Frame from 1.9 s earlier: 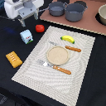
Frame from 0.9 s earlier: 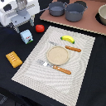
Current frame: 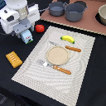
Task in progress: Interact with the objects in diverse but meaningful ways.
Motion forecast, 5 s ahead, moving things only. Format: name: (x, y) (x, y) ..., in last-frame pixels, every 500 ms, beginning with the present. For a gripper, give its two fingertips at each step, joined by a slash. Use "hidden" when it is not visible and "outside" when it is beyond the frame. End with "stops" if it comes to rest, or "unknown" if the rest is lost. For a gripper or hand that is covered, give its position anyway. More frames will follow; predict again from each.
light blue milk carton: (27, 37) (27, 37) (25, 36) (24, 38) (24, 45) (27, 53) (32, 63) (36, 72) (37, 74) stops
gripper: (20, 35)/(31, 29) (22, 36)/(30, 32) (21, 35)/(29, 31) (17, 35)/(26, 31) (17, 42)/(27, 38) (20, 51)/(30, 47) (25, 61)/(35, 56) (29, 70)/(39, 65) (30, 73)/(41, 67) (30, 65)/(48, 56) (29, 54)/(45, 46)

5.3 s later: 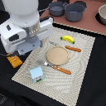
toy bread loaf: (14, 59) (14, 59) (14, 59) (14, 59) (14, 59) (14, 59) (13, 61) (10, 60) (16, 59) (24, 57) (32, 55)
gripper: (24, 51)/(40, 44) (18, 50)/(32, 44) (9, 49)/(24, 43) (4, 51)/(20, 46) (5, 55)/(20, 49) (5, 60)/(19, 52) (6, 62)/(18, 56) (5, 61)/(14, 57) (9, 56)/(18, 50) (18, 54)/(27, 49) (26, 57)/(34, 51)

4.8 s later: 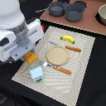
toy bread loaf: (29, 56) (38, 54) (46, 52) (55, 51) (62, 52) (65, 52) (64, 53) (62, 53) (61, 53) stops
gripper: (23, 57)/(31, 51) (31, 56)/(39, 50) (39, 54)/(47, 47) (48, 52)/(55, 45) (57, 54)/(63, 47) (61, 54)/(66, 48) (61, 54)/(65, 48) (59, 55)/(64, 49) (57, 56)/(64, 48) (58, 50)/(70, 41) (66, 39)/(77, 30)

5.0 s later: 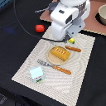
yellow toy banana: (68, 39) (68, 39) (68, 39) (68, 39) (68, 39) (68, 38) (68, 36) (68, 35) (61, 32) (54, 29) (47, 30)
gripper: (66, 39)/(77, 30) (72, 34)/(79, 25) (73, 34)/(76, 25) (71, 36)/(74, 27) (68, 39)/(72, 30) (69, 39)/(71, 32) (70, 36)/(70, 34) (67, 34)/(68, 32) (61, 31)/(62, 29) (54, 27)/(55, 25) (47, 28)/(48, 26)

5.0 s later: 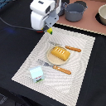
yellow toy banana: (47, 30) (42, 36) (39, 42) (39, 46) (40, 48) (40, 49) (39, 51) (39, 52) stops
gripper: (47, 28)/(48, 26) (40, 34)/(43, 32) (36, 41)/(40, 40) (38, 45)/(41, 44) (39, 47)/(42, 46) (35, 48)/(47, 44) (37, 40)/(50, 35) (40, 30)/(51, 25) (40, 26)/(49, 19) (38, 25)/(43, 17) (39, 24)/(40, 16)

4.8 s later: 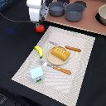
red toy tomato: (40, 28) (40, 28) (40, 28) (40, 28) (40, 28) (43, 24) (47, 18) (52, 11) (56, 4) (57, 1) (56, 1)
gripper: (38, 24)/(41, 16) (40, 25)/(40, 16) (40, 27)/(40, 19) (40, 30)/(40, 22) (40, 30)/(40, 24) (42, 28)/(42, 23) (47, 17)/(47, 12) (53, 1)/outside outside (58, 3)/outside (57, 1)/outside

